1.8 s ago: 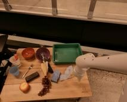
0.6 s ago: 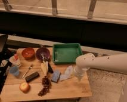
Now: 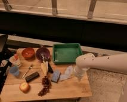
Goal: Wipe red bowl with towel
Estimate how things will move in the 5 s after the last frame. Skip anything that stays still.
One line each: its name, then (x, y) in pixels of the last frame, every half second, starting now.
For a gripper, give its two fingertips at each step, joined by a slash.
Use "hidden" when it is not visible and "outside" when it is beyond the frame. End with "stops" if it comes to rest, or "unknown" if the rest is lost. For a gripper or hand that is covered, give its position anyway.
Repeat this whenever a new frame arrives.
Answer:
light blue-gray towel: (67, 74) (67, 74) (67, 74) (67, 74) (67, 74) (67, 74) (67, 74) (66, 74) (65, 74) (64, 68) (59, 61)
robot's right gripper: (71, 76)/(81, 82) (71, 76)/(81, 82) (66, 74)/(77, 79) (62, 70)/(73, 73) (66, 65)/(76, 69) (67, 66)/(77, 69) (68, 67)/(78, 71) (69, 71)/(75, 73) (71, 71)/(72, 72) (69, 63)/(70, 64) (62, 54)/(62, 55)

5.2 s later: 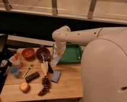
light blue-gray towel: (56, 59) (57, 59) (51, 55) (43, 51) (37, 50) (32, 49) (27, 50) (25, 52) (25, 53) (24, 54) (26, 55)
robot's right gripper: (60, 53)/(61, 53) (60, 53)/(61, 53) (56, 48)/(57, 48) (44, 42)/(45, 42) (36, 41)/(37, 41) (36, 42)/(37, 42) (31, 45)/(31, 45) (29, 46)/(30, 46) (29, 47)/(30, 47) (28, 49)/(29, 49) (30, 51)/(31, 51)

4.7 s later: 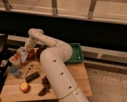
light blue-gray towel: (23, 55) (27, 55) (28, 54) (27, 54) (25, 53) (28, 53) (28, 52) (26, 53) (28, 54) stops
robot's right gripper: (28, 50)/(29, 50) (31, 51)/(32, 51) (33, 48)/(33, 48) (28, 48)/(29, 48) (27, 50)/(28, 50) (32, 50)/(32, 50) (31, 49)/(32, 49) (27, 51)/(28, 51) (29, 54)/(30, 54) (34, 52)/(35, 51) (30, 49)/(30, 49)

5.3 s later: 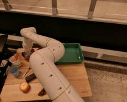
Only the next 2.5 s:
light blue-gray towel: (26, 54) (27, 54) (26, 54) (26, 54) (27, 54) (29, 54)
robot's right gripper: (28, 51)/(29, 51) (30, 54)/(31, 54) (33, 50)/(34, 50) (28, 51)/(29, 51) (27, 55)/(28, 55) (33, 53)/(34, 53)

